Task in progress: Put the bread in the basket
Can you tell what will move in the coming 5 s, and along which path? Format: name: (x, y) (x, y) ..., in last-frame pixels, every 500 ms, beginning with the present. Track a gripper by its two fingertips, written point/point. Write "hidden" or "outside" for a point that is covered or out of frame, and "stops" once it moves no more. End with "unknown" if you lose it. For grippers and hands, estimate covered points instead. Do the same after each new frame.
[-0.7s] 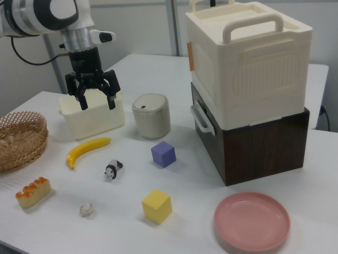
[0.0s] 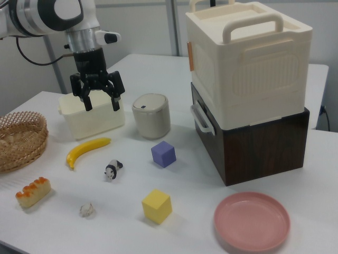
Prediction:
black robot gripper: (89, 110)/(116, 110) (89, 110)/(116, 110) (88, 111)/(116, 111) (89, 116)/(116, 116) (89, 128)/(116, 129) (90, 140)/(117, 141) (90, 146)/(117, 147) (78, 146)/(105, 147) (56, 146)/(82, 146) (35, 157)/(60, 158) (23, 173)/(46, 175)

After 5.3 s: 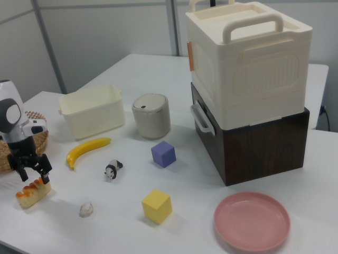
orange-topped bread: (33, 193) (32, 194) (31, 194) (30, 172) (30, 140) (25, 125) (16, 131) (7, 136) (6, 140) (7, 144) (8, 148)
black robot gripper: (25, 180)/(46, 183) (27, 185)/(42, 188) (29, 189)/(38, 192) (28, 167)/(36, 171) (27, 135)/(36, 139) (23, 120)/(32, 124) (13, 125)/(23, 129) (4, 131)/(13, 135) (8, 118)/(21, 121) (14, 101)/(32, 103) (20, 87)/(41, 88)

